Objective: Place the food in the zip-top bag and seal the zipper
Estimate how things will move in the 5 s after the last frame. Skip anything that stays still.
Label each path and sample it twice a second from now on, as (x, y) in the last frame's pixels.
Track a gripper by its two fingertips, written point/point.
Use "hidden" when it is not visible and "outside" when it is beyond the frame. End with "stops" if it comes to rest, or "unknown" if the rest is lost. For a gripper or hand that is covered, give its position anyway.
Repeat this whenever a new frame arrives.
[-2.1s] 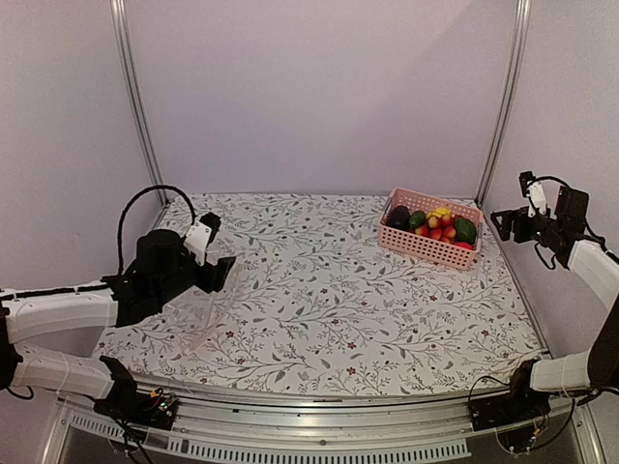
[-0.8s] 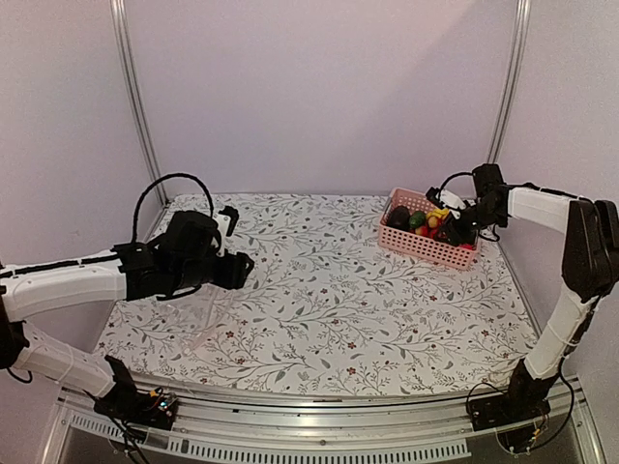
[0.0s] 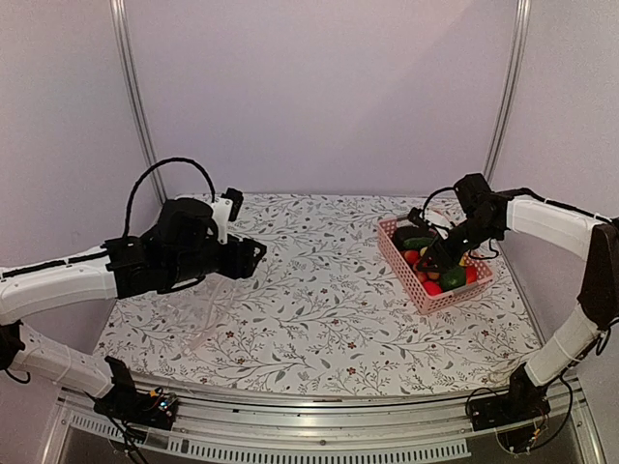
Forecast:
pink perforated basket: (433, 262) (434, 266) (435, 272) (436, 278) stops
clear zip-top bag: (189, 298) (189, 296) (189, 293) (189, 290) (194, 283) (274, 236) (296, 222) (303, 224) (299, 235) (308, 254) (314, 266)
green bell pepper: (453, 277) (453, 282) (453, 290) (453, 297) stops
green cucumber: (423, 245) (424, 248) (425, 254) (427, 260) stops
dark purple eggplant: (414, 237) (414, 241) (415, 246) (415, 251) stops
bunch of small red fruits: (426, 264) (426, 268) (426, 274) (427, 279) stops
yellow lemon: (455, 258) (455, 262) (455, 268) (455, 274) stops
red tomato: (431, 289) (431, 294) (431, 302) (431, 309) stops
red-orange mango: (468, 276) (469, 280) (469, 287) (470, 294) stops
robot's left gripper: (240, 243)/(266, 250) (219, 263)/(246, 274) (212, 283)/(238, 293) (207, 289)/(226, 295) (221, 293)/(221, 293) (260, 239)/(260, 239) (286, 222)/(286, 222) (311, 212)/(311, 212) (313, 209)/(328, 208) (213, 228)/(237, 229) (221, 254)/(237, 254)
robot's right gripper: (419, 267)/(428, 254) (461, 214)/(472, 209) (460, 242)/(463, 242) (464, 270)/(465, 269) (466, 251)/(478, 249) (371, 207)/(380, 196) (323, 220)/(332, 209) (319, 210)/(331, 198) (328, 204)/(329, 203) (351, 232)/(352, 232) (353, 236)/(353, 236)

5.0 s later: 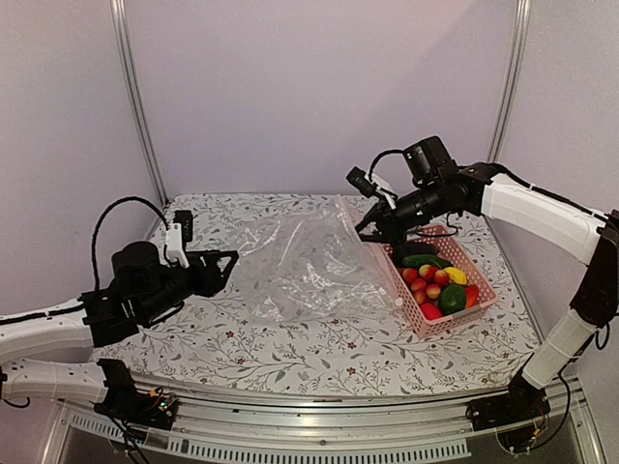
clear zip-top bag: (314, 266) (313, 262) (308, 251) (323, 244) (337, 237) (339, 230) (334, 225) (325, 221) (327, 223) (336, 222) (339, 218)
robot's left gripper: (221, 254)/(237, 254) (230, 246)/(230, 246) (227, 227)/(227, 227) (247, 199)/(276, 200) (330, 216)/(360, 217) (353, 230)/(368, 229) (345, 227)/(345, 227) (349, 223)/(349, 223) (342, 228)/(360, 226) (348, 213)/(366, 208) (347, 216)/(347, 216)
robot's right gripper: (353, 236)/(353, 236) (357, 236)/(357, 236) (358, 230)/(358, 230) (356, 221)/(356, 221) (360, 216)/(360, 216) (363, 211)/(363, 211) (369, 218)/(376, 216) (358, 221)/(368, 219) (360, 225)/(360, 224) (365, 219)/(365, 219) (371, 210)/(372, 210)

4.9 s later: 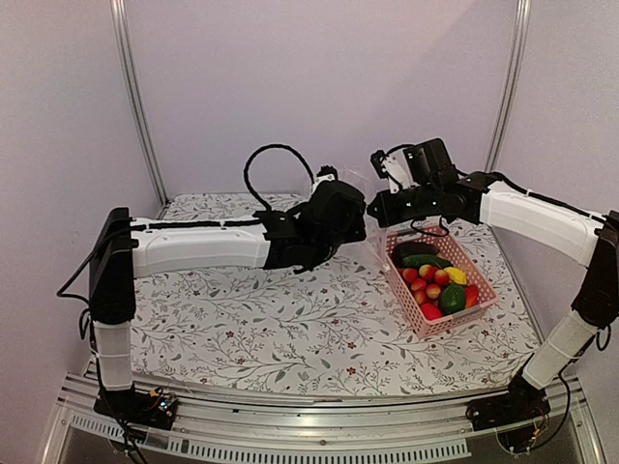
clear zip-top bag: (348, 219) (313, 216) (288, 223) (298, 253) (313, 250) (318, 251) (319, 251) (322, 251) (326, 251) (328, 250) (330, 248)
green bell pepper: (452, 300) (452, 300) (452, 300) (452, 300) (452, 300) (451, 299) (448, 297) (447, 296) (447, 296) (448, 286) (449, 261)
robot's left gripper: (348, 216)/(348, 216) (327, 210)/(327, 210) (274, 207)/(274, 207) (300, 252)/(300, 252) (317, 245)/(317, 245) (321, 245)/(321, 245) (323, 242)/(323, 242) (329, 244)/(329, 244) (332, 245)/(333, 245) stops
robot's right gripper: (370, 210)/(370, 210) (369, 215)/(382, 208) (440, 252)/(453, 233) (447, 272)/(460, 257) (452, 287)/(465, 270) (451, 303)/(466, 285) (451, 309)/(465, 293) (459, 287)/(468, 276) (452, 292)/(466, 278) (444, 302)/(457, 290) (454, 277)/(465, 265)

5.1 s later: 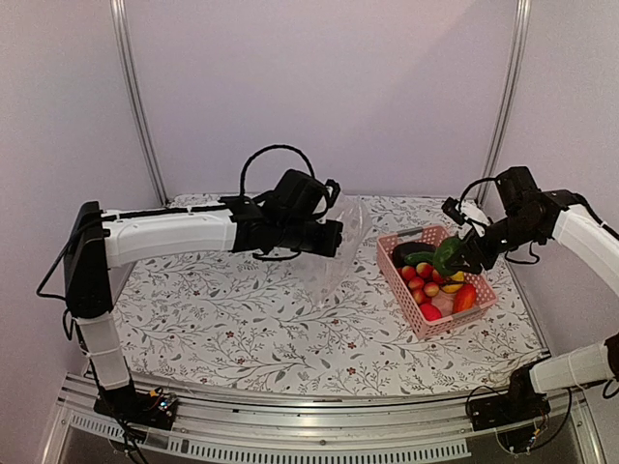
clear zip-top bag: (331, 247) (352, 231) (351, 229) (333, 219) (319, 224) (339, 261) (345, 255) (349, 250) (350, 243) (350, 236) (345, 243)
green bell pepper: (449, 256) (397, 212) (373, 213) (374, 210) (376, 203) (372, 209) (373, 219) (375, 231) (375, 231) (376, 229) (367, 239)
robot's left gripper: (341, 240)/(341, 240) (365, 220)/(365, 220) (355, 229)/(355, 229) (350, 221)/(350, 221) (319, 216)/(319, 216) (364, 245)/(364, 245) (361, 254)/(361, 254) (366, 239)/(366, 239) (364, 229)/(364, 229) (368, 223)/(368, 223) (361, 233)/(361, 233)
robot's right gripper: (448, 265)/(458, 251) (391, 218)/(394, 201) (375, 222)/(379, 209) (374, 221)/(381, 209) (377, 204)/(383, 192) (375, 219)/(379, 208) (371, 229)/(374, 219) (380, 242)/(379, 229) (373, 259)/(375, 247) (370, 241)/(380, 232) (363, 242)/(380, 229)

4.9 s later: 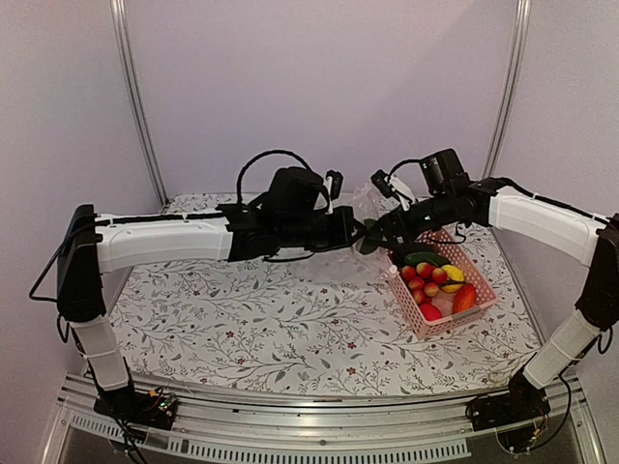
clear zip-top bag: (346, 242) (341, 245) (342, 238) (344, 230) (349, 232) (354, 234) (357, 230) (351, 222) (320, 227) (283, 247) (286, 254)
green bell pepper: (370, 236) (357, 253) (350, 258) (342, 259) (346, 258) (350, 257) hidden (339, 247) (321, 243) (267, 273) (273, 275)
robot's left gripper: (365, 231)/(365, 231) (352, 237)/(352, 237) (346, 235)/(347, 235) (319, 231)/(334, 230) (328, 247)/(343, 246) (340, 243)/(353, 242) (345, 242)/(365, 241) (332, 234)/(332, 234) (307, 219)/(307, 219) (233, 186)/(233, 186) (303, 225)/(303, 225)
robot's right gripper: (363, 240)/(380, 227) (368, 222)/(380, 211) (361, 231)/(363, 230) (366, 228)/(366, 227) (366, 230)/(366, 230) (369, 229)/(369, 229) (374, 224)/(374, 224) (379, 225)/(379, 225) (384, 217)/(388, 218) (428, 219)/(431, 214) (438, 251)/(446, 241)

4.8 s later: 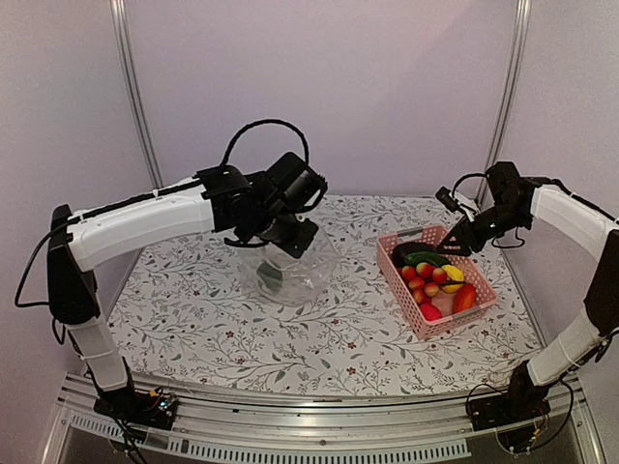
clear zip-top bag: (287, 260) (283, 245) (281, 238) (280, 228) (250, 229) (274, 236) (309, 229) (315, 226) (312, 226) stops
green bell pepper: (270, 277) (278, 272) (283, 275) (291, 271) (249, 264) (241, 264) (271, 259) (282, 257) (280, 256) stops
green cucumber: (427, 260) (427, 260) (427, 260) (429, 231) (425, 204) (398, 181) (365, 183) (320, 231) (296, 255) stops
yellow lemon: (451, 278) (454, 279) (457, 281) (459, 284) stops
robot's left gripper: (299, 235)/(299, 235) (274, 187)/(274, 187) (264, 198)/(264, 198) (280, 198)/(280, 198) (213, 189)/(213, 189) (295, 230)/(295, 230) (324, 208)/(324, 208) (327, 202)/(327, 202) (321, 207)/(321, 207) (311, 211)/(311, 211) (311, 213)/(311, 213)
robot's right gripper: (439, 250)/(446, 243) (423, 257)/(430, 242) (415, 264)/(419, 247) (414, 254)/(416, 245) (416, 187)/(420, 177) (401, 166)/(400, 157) (366, 156)/(365, 151) (348, 176)/(349, 169) (395, 169)/(400, 157) (442, 219)/(450, 209) (447, 238)/(454, 229)

